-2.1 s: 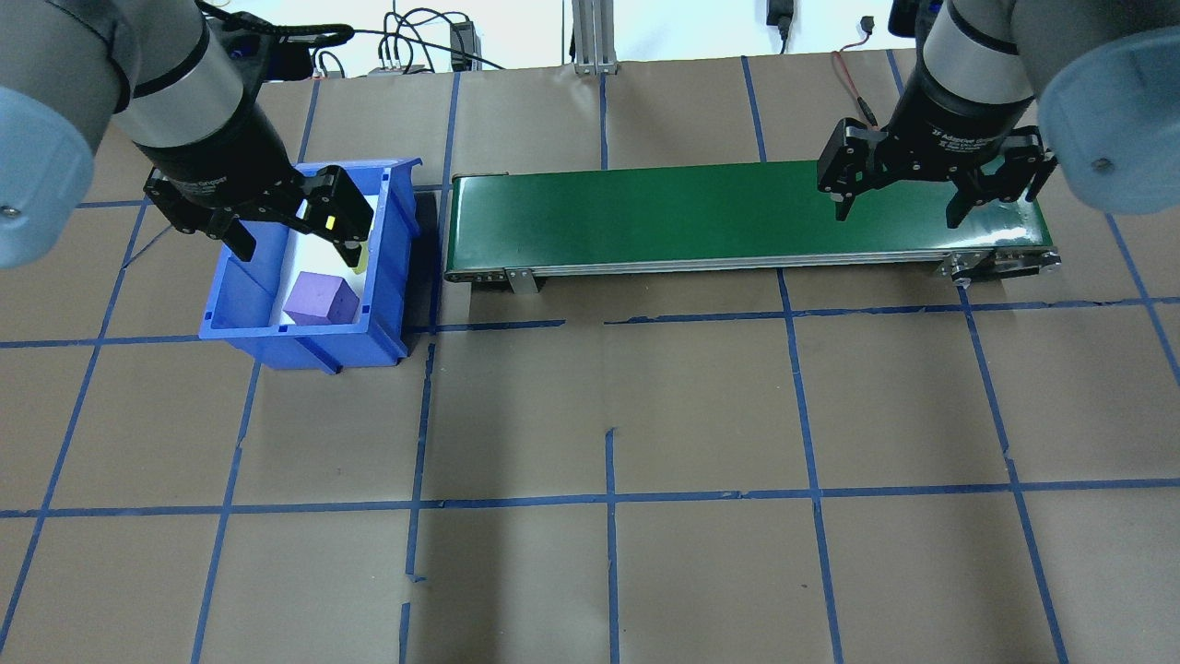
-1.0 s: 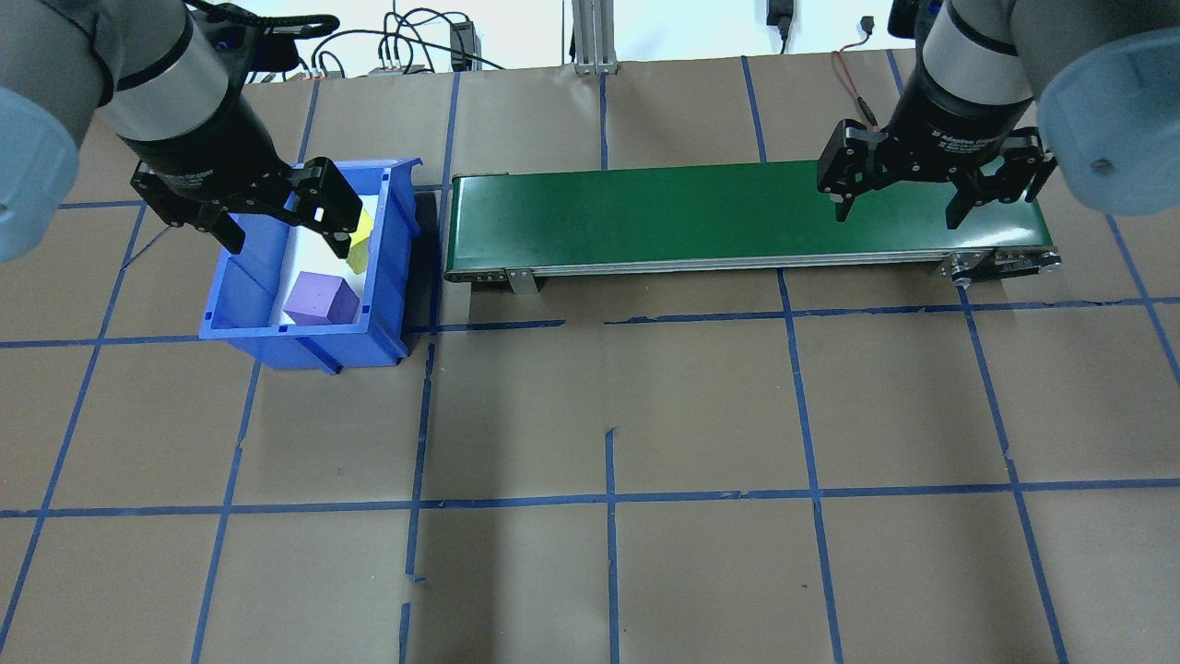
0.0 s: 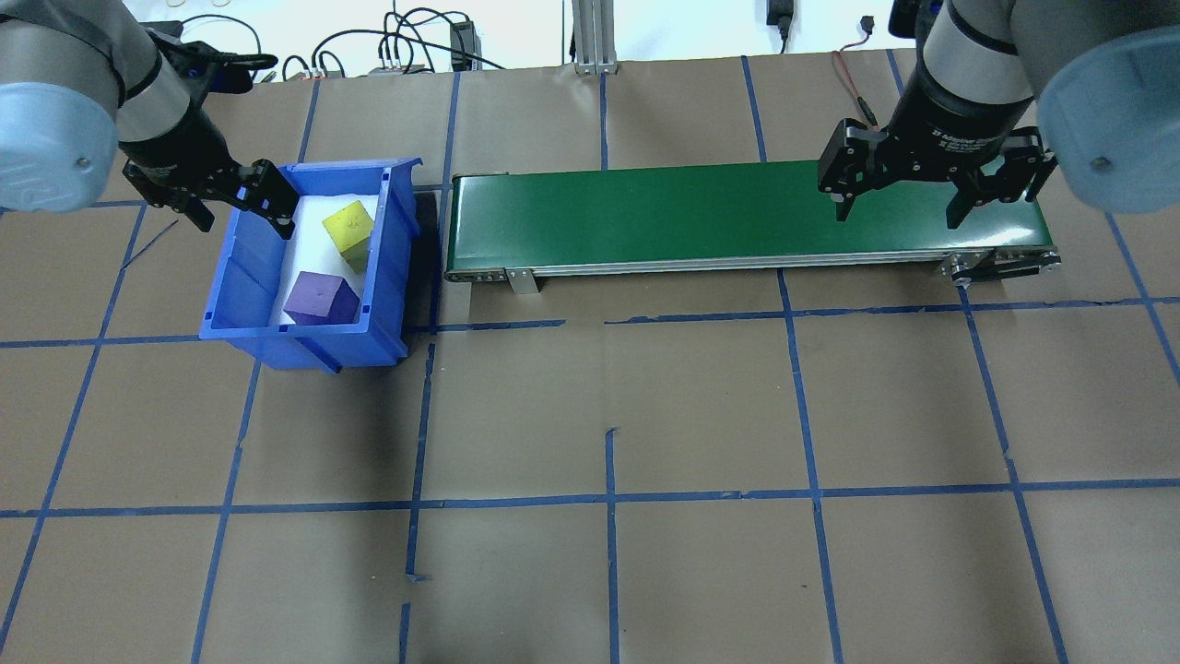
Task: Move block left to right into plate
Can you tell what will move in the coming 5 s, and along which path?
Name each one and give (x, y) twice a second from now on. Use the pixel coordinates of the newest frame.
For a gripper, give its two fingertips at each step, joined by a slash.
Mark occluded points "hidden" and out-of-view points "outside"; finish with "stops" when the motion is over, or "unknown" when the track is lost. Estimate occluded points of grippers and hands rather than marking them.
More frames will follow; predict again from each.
purple cube: (321, 301) (321, 301) (321, 301) (319, 301) (299, 247) (282, 156) (346, 154) (455, 183) (489, 202) (508, 204) (535, 202)
robot's left gripper: (215, 228)/(290, 235) (258, 259)/(325, 265) (282, 295)/(345, 300) (324, 317)/(336, 319) (299, 256)/(309, 258) (286, 161)/(297, 163) (381, 162)/(391, 163) (446, 191)/(484, 192) (449, 201)/(511, 201) (376, 136)/(446, 134) (257, 142)/(325, 148)

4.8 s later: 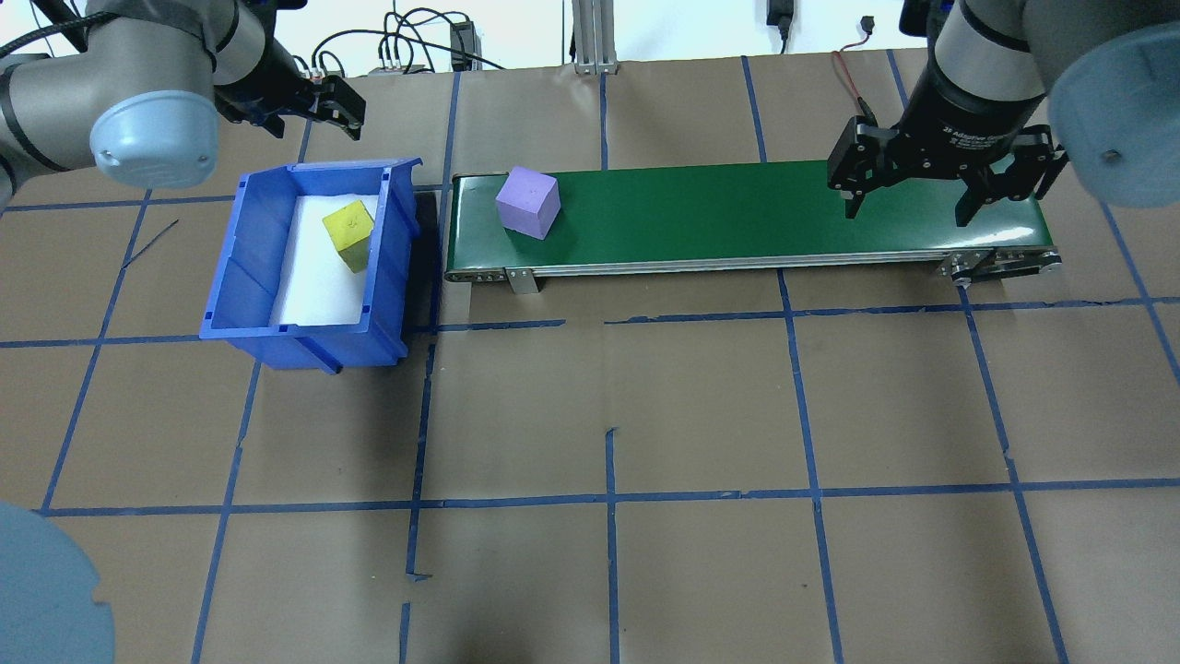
purple cube: (527, 203) (549, 201) (567, 201) (595, 200) (624, 198) (650, 197) (673, 195) (697, 195) (713, 194) (742, 194) (768, 192)
yellow cube: (352, 234) (352, 234) (352, 234) (352, 234) (352, 234) (352, 234) (352, 234) (351, 232) (347, 222) (353, 160) (420, 151)
robot's left gripper: (285, 133)/(356, 135) (245, 163)/(312, 163) (256, 195)/(317, 163) (284, 207)/(334, 163) (314, 215)/(362, 171) (325, 235)/(373, 194) (338, 244)/(374, 214) (356, 236)/(363, 231) (339, 202)/(347, 197) (321, 134)/(329, 128) (424, 149)/(433, 144)
robot's right gripper: (852, 211)/(955, 219) (867, 194)/(973, 202) (875, 218)/(975, 228) (891, 218)/(981, 232) (919, 199)/(1000, 220) (926, 191)/(999, 216) (922, 189)/(993, 214) (926, 182)/(998, 205) (930, 164)/(1002, 182) (925, 154)/(996, 165) (917, 160)/(985, 173)

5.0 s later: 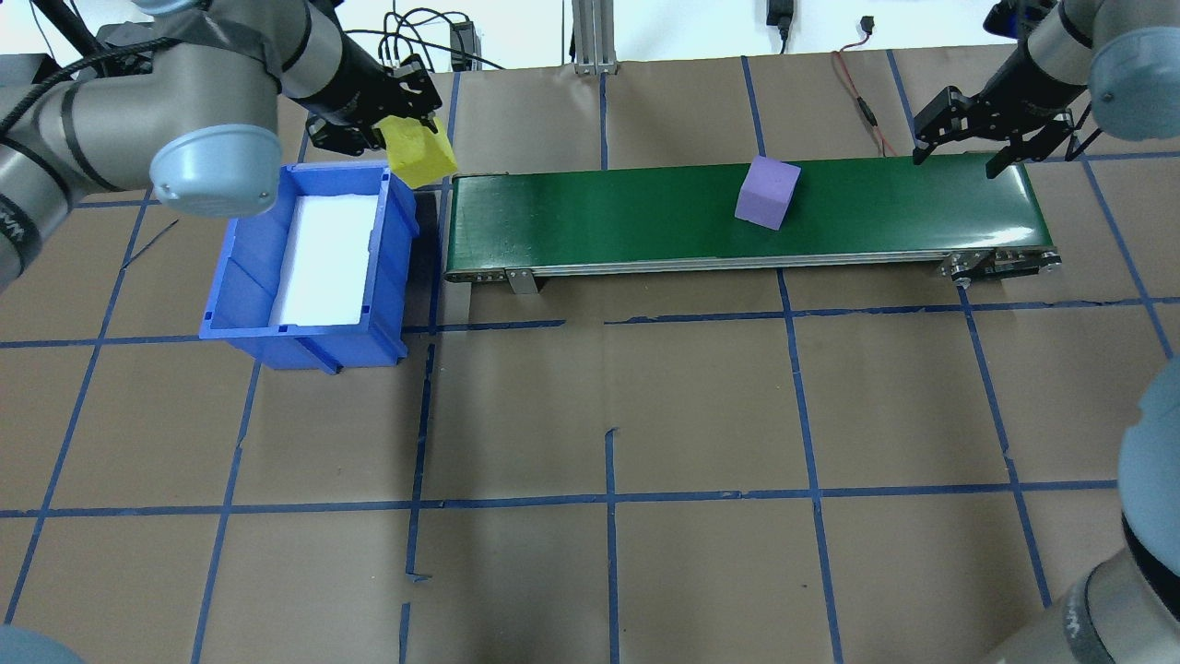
purple cube: (767, 192) (784, 192) (817, 190) (845, 190) (867, 189) (888, 186) (950, 186) (1071, 213) hidden hidden hidden
yellow cube: (417, 149) (456, 172) (482, 193) (506, 197) (530, 196) (554, 195) (577, 195) (598, 194) (620, 194) (640, 192) (669, 192)
robot's left gripper: (418, 145)/(426, 140) (472, 178)/(482, 173) (452, 199)/(510, 170) (405, 182)/(471, 154) (316, 171)/(398, 154) (221, 225)/(314, 216) (209, 233)/(304, 225) (193, 233)/(291, 227) (174, 236)/(275, 233) stops
robot's right gripper: (917, 160)/(985, 173) (904, 163)/(971, 177) (861, 165)/(927, 181) (826, 161)/(890, 180) (840, 185)/(881, 196) (871, 191)/(888, 194) (913, 181)/(931, 184) (1074, 209)/(1095, 209) outside outside outside

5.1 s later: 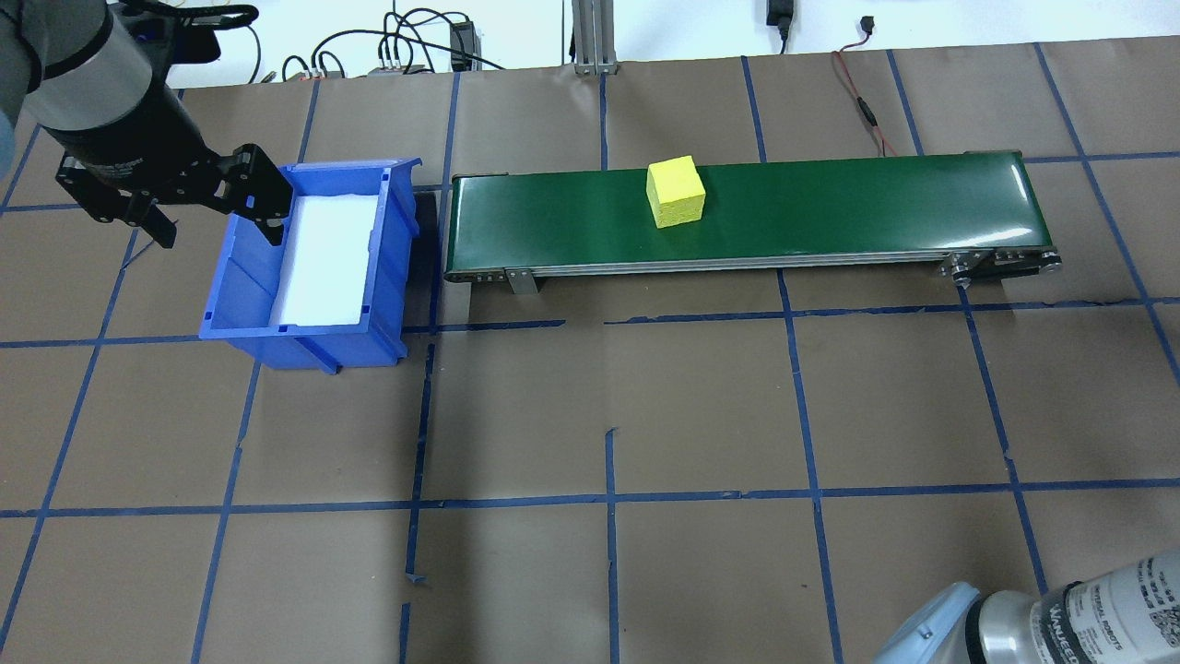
yellow cube: (675, 192) (699, 191) (725, 190) (749, 188) (771, 187) (793, 186) (813, 186) (846, 187) (875, 186) (936, 178) (1047, 173)
robot's left gripper: (176, 240)/(277, 238) (202, 245)/(301, 243) (254, 247)/(350, 250) (255, 250)/(350, 253) (254, 254)/(348, 254) (243, 254)/(337, 254) stops
robot's right gripper: outside outside (1018, 179)/(1087, 175) (880, 164)/(945, 165) (840, 157)/(903, 163) (807, 163)/(869, 168) (805, 170)/(866, 173) (806, 176)/(866, 178) (846, 195)/(867, 194) (908, 186)/(923, 186) (1102, 204)/(1120, 204)

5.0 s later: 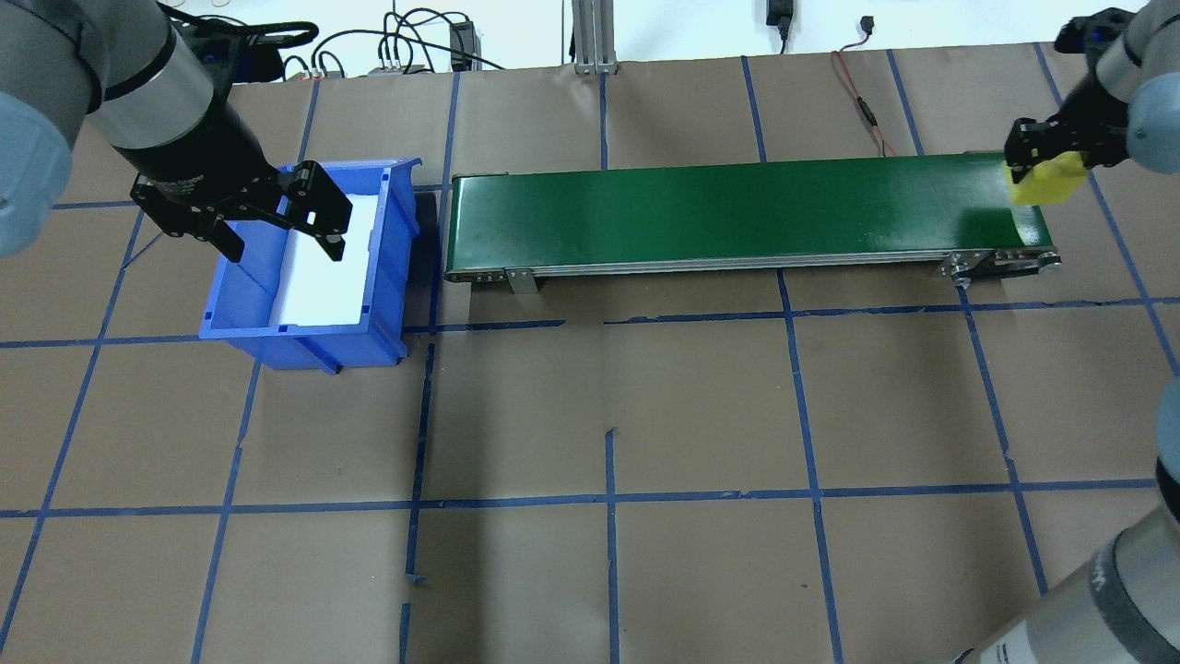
robot's right gripper: (1081, 195)/(1100, 196) outside outside outside outside outside outside (1149, 199)/outside (901, 196)/(1018, 199) (763, 162)/(872, 170) (759, 186)/(864, 193)

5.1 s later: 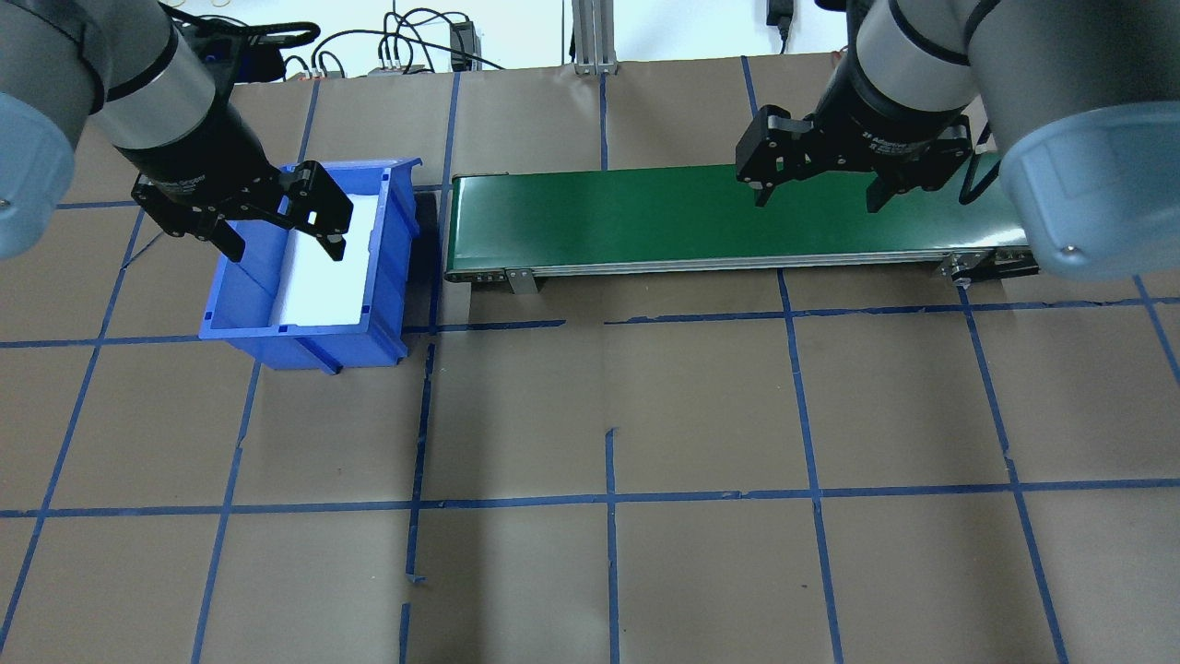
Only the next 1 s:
robot's right gripper: (762, 197)/(867, 204) (788, 225)/(895, 232) (811, 215)/(918, 224)

